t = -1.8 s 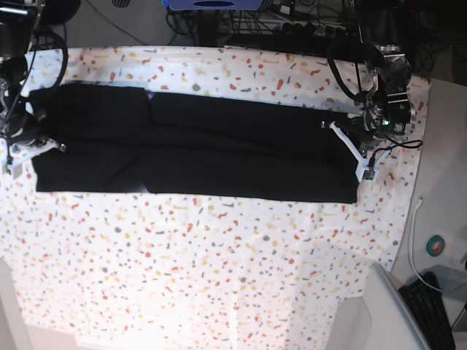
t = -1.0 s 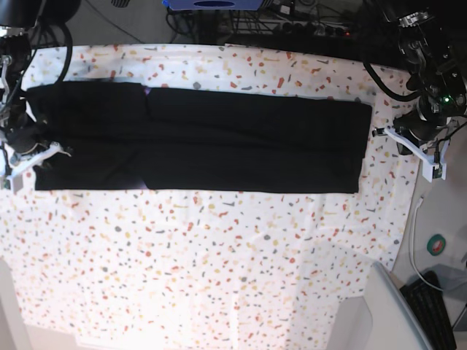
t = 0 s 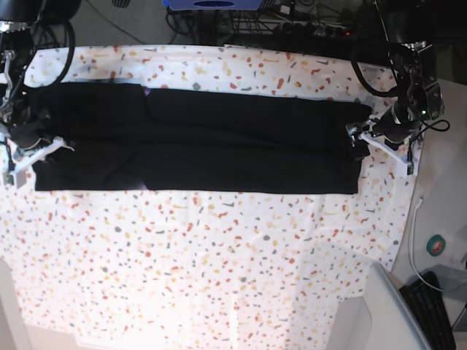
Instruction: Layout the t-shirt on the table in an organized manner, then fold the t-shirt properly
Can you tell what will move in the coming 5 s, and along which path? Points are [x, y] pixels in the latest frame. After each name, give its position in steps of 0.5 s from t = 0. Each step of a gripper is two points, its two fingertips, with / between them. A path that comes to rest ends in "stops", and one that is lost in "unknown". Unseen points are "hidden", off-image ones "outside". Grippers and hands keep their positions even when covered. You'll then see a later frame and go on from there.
black t-shirt with sun print: [194, 141] [194, 141] [194, 141] [209, 140] [206, 146] [192, 145] [186, 144] stops
robot's left gripper: [386, 148]/[350, 157] [390, 165]/[353, 173] [370, 161]/[334, 169] [366, 165]/[363, 166] [336, 176]/[332, 176] [266, 177]/[262, 176] [240, 180]/[236, 179] [234, 178]/[230, 178] [226, 176]/[222, 175] [226, 174]/[223, 173] [225, 171]/[204, 164]

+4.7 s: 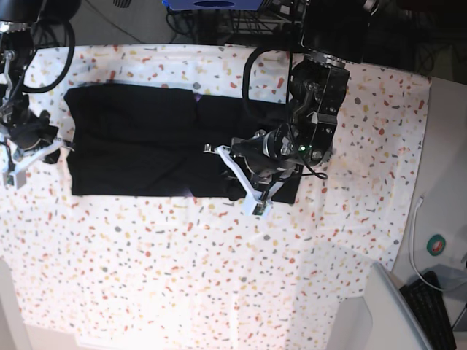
black t-shirt with sun print: [184, 144] [184, 144] [184, 144] [184, 144] [184, 144] [184, 144] [184, 144] [184, 144] [167, 145] [148, 148] [154, 149]
robot's left gripper: [227, 174]/[223, 173] [184, 161]/[163, 146] [281, 193]/[281, 193] [270, 157]/[270, 157] [360, 167]/[359, 167] [361, 160]/[361, 160] [320, 171]/[320, 171] [300, 177]/[300, 177] [287, 176]/[287, 176] [241, 175]/[241, 175] [226, 173]/[226, 173]
robot's right gripper: [52, 164]/[52, 164] [51, 168]/[51, 168] [73, 173]/[73, 173] [67, 176]/[67, 176] [75, 162]/[67, 153] [64, 157]/[51, 142] [100, 156]/[88, 145] [108, 150]/[98, 142] [99, 147]/[97, 145] [72, 169]/[70, 168] [117, 177]/[114, 177]

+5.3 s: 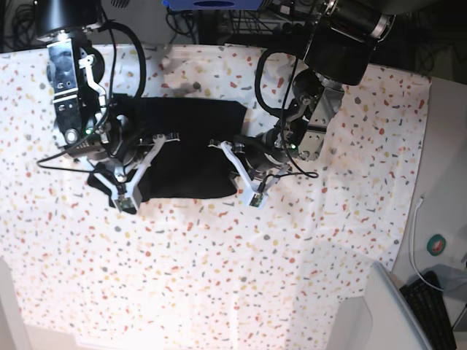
black t-shirt with sun print: [171, 149] [182, 152] [185, 152] [188, 152] [191, 152] [195, 151] [199, 150] [204, 148] [204, 148] [210, 144] [214, 142]
robot's left gripper: [225, 174]/[225, 174] [229, 172]/[229, 172] [229, 173]/[229, 173] [231, 172]/[231, 172] [235, 173]/[235, 173] [351, 159]/[350, 159] [393, 146]/[393, 146] [409, 122]/[409, 122] [374, 132]/[373, 132] [370, 133]/[370, 133] [375, 141]/[350, 139]
robot's right gripper: [145, 167]/[142, 168] [176, 180]/[172, 180] [187, 181]/[184, 181] [198, 184]/[194, 184] [204, 174]/[201, 175] [225, 164]/[202, 166] [289, 149]/[263, 159] [206, 177]/[206, 177] [220, 114]/[220, 114] [258, 109]/[258, 109] [239, 173]/[238, 173]

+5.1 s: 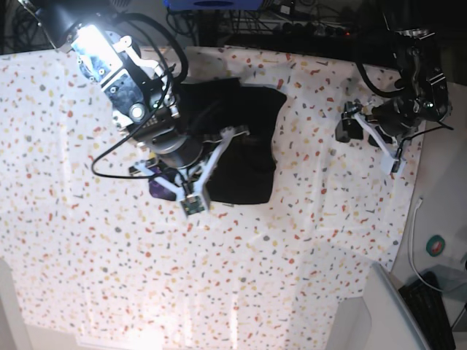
black t-shirt with sun print: [214, 141] [214, 141] [212, 141] [205, 141] [200, 138] [194, 134] [189, 131] [192, 133] [195, 136] stops
robot's left gripper: [368, 142]/[339, 138] [304, 153]/[271, 143] [257, 144]/[226, 129] [230, 138]/[226, 136] [244, 165]/[244, 160] [207, 158]/[209, 152] [201, 161]/[203, 155] [201, 166]/[203, 160] [188, 212]/[203, 161] [196, 141]/[196, 140] [220, 82]/[220, 81]
robot's right gripper: [212, 181]/[212, 181] [155, 174]/[155, 174] [150, 172]/[150, 172] [113, 175]/[113, 175] [71, 164]/[71, 164] [72, 159]/[72, 159] [72, 158]/[72, 158] [72, 158]/[72, 158] [73, 159]/[73, 159] [119, 131]/[119, 131] [152, 111]/[152, 111]

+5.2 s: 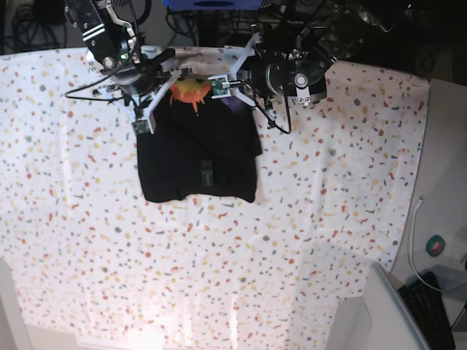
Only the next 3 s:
black t-shirt with sun print: [197, 137] [196, 134] [196, 130] stops
robot's left gripper: [237, 76]/[237, 76] [228, 97]/[228, 97] [239, 87]/[239, 87] [252, 116]/[252, 116] [334, 53]/[334, 53] outside outside
robot's right gripper: [156, 104]/[156, 104] [163, 112]/[163, 112] [158, 102]/[157, 102] [141, 119]/[141, 119] [54, 35]/[54, 35] outside outside

